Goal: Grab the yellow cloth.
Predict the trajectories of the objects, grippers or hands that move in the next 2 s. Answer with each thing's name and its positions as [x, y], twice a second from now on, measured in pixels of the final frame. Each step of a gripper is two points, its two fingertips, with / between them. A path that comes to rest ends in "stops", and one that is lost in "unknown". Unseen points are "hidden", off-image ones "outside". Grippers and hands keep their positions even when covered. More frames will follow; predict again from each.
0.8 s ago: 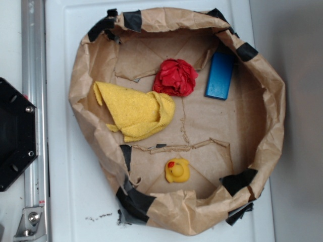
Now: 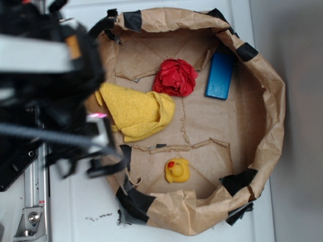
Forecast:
black robot gripper: [71, 125]/[76, 71] [143, 118]/[149, 68] [151, 121]/[162, 78] [144, 125]/[158, 91] [140, 119]/[148, 103]

